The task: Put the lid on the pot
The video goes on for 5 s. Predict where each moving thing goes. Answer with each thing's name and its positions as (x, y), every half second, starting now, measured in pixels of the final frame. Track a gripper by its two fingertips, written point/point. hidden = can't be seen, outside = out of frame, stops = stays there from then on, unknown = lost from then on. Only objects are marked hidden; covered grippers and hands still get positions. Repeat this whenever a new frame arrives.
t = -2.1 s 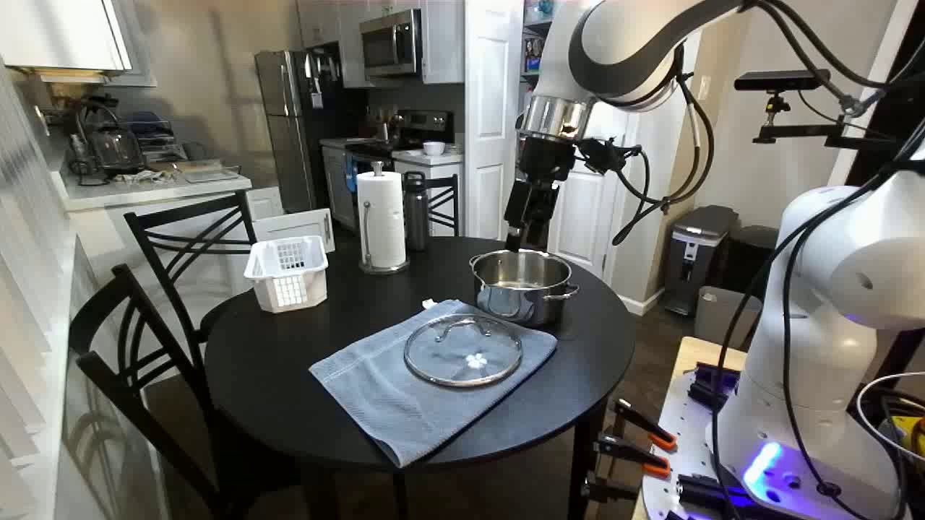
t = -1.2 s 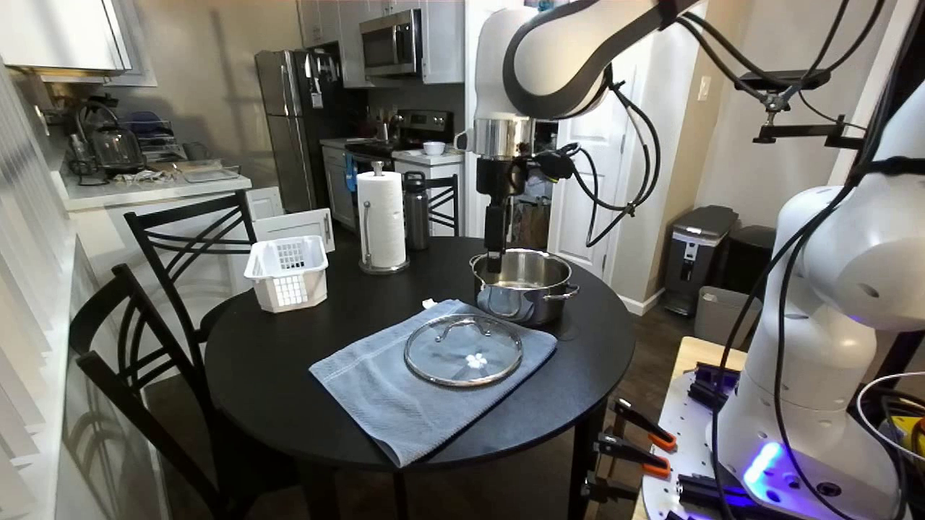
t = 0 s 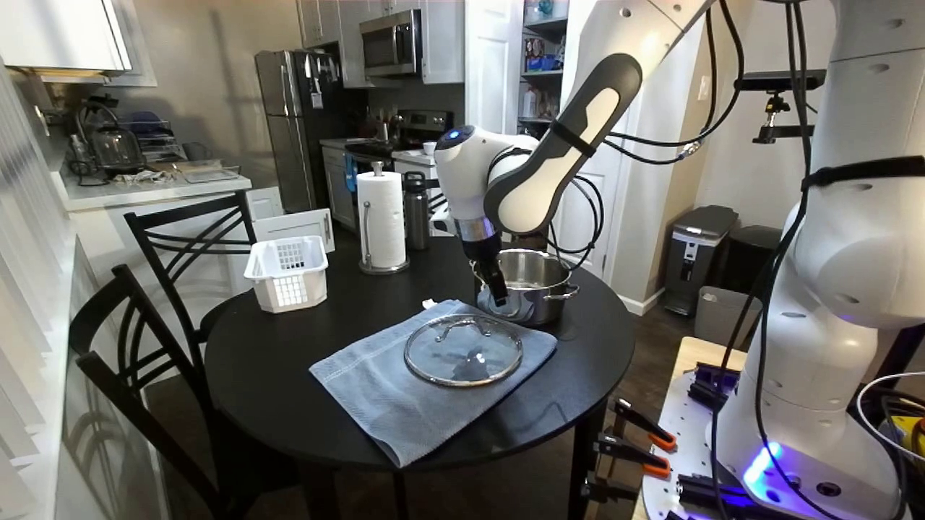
glass pot lid: (462, 350) (462, 350) (462, 350) (462, 350) (462, 350) (462, 349) (462, 344) (468, 310) (487, 273) (513, 247) (521, 260)
gripper: (488, 276)/(500, 303) (483, 294)/(486, 319) (470, 307)/(471, 333) (460, 311)/(459, 335) (466, 319)/(465, 336) (464, 328)/(464, 334) (463, 326)/(463, 331) (466, 292)/(466, 296) (492, 253)/(491, 257) (521, 228)/(519, 230) (523, 245)/(520, 247)

